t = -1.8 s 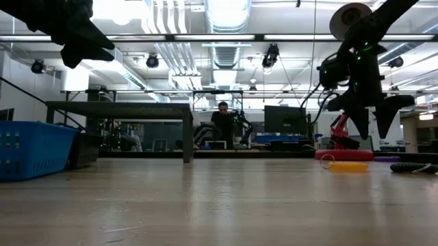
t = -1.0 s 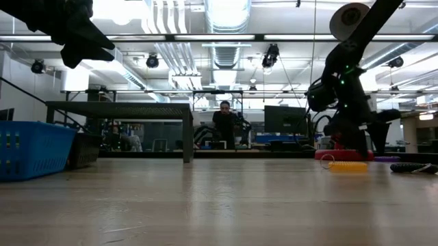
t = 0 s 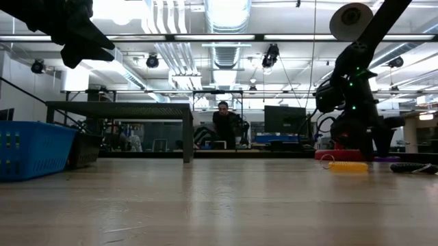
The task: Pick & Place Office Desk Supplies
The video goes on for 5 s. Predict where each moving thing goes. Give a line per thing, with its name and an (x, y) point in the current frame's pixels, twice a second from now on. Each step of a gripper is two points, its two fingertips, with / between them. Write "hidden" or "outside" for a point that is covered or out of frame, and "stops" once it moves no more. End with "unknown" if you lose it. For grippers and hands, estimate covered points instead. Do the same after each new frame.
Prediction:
purple coil keychain: (387, 159) (375, 160) (354, 160) (338, 161) (334, 162) (334, 162) (326, 161) (274, 113) (233, 23) hidden hidden
robot's right gripper: (370, 166)/(383, 164) (355, 162)/(370, 164) (328, 162)/(343, 165) (314, 159)/(329, 164) (317, 166)/(327, 168) (323, 168)/(326, 168) (312, 160)/(314, 160) (266, 104)/(267, 106) outside outside outside

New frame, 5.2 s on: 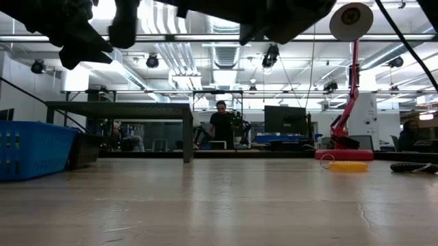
robot's right gripper: outside outside outside outside outside outside outside outside outside outside (297, 54)/(301, 64)

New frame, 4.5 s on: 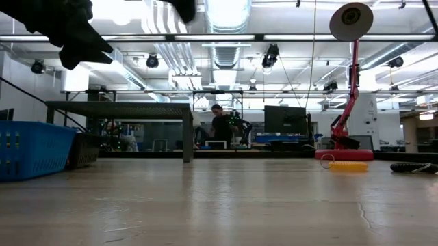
orange coil keychain: (347, 166) (347, 166) (347, 166) (347, 166) (343, 166) stops
robot's right gripper: outside (297, 54)/(301, 64) (334, 116)/(340, 120) (325, 139)/(332, 142) (324, 156)/(330, 158) (321, 156)/(325, 157) (321, 157)/(323, 158) (316, 146)/(317, 146) (325, 129)/(330, 131) (344, 150)/(347, 153) (345, 170)/(347, 172)

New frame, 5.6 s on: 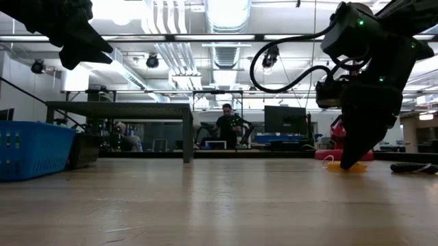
orange coil keychain: (346, 167) (315, 167) (285, 168) (243, 169) (193, 170) (169, 176) (177, 186) stops
robot's right gripper: (345, 172)/(346, 173) (319, 155)/(319, 155) (287, 155)/(288, 156) (238, 165)/(238, 167) (178, 157)/(178, 159) (175, 152)/(176, 158) (170, 137)/(175, 158) (209, 31)/(212, 54) (310, 4)/(301, 18) (353, 3)/(340, 18) outside/(347, 11)

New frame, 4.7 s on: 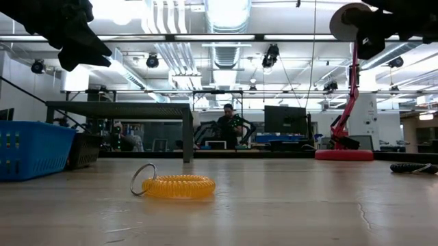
orange coil keychain: (177, 186) (177, 186) (177, 186) (177, 186) (177, 186) (177, 186) (177, 186) (177, 186) (178, 186) (181, 184) (187, 182)
robot's left gripper: (111, 65)/(111, 55) (111, 65)/(111, 55) (108, 69)/(109, 58) (127, 14)/outside (159, 36)/(153, 19) (152, 57)/(150, 34) (155, 108)/(156, 91) (175, 152)/(177, 146) (184, 181)/(185, 181) (184, 188)/(185, 189) (186, 189)/(187, 189)

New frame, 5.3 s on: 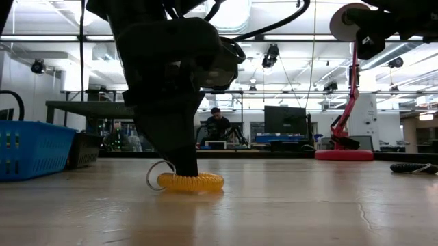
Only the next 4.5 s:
orange coil keychain: (189, 182) (131, 79) (15, 36) hidden hidden hidden hidden hidden hidden hidden
robot's left gripper: (186, 189)/(186, 189) (138, 100)/(138, 96) (23, 52)/(22, 49) outside outside outside outside outside outside outside

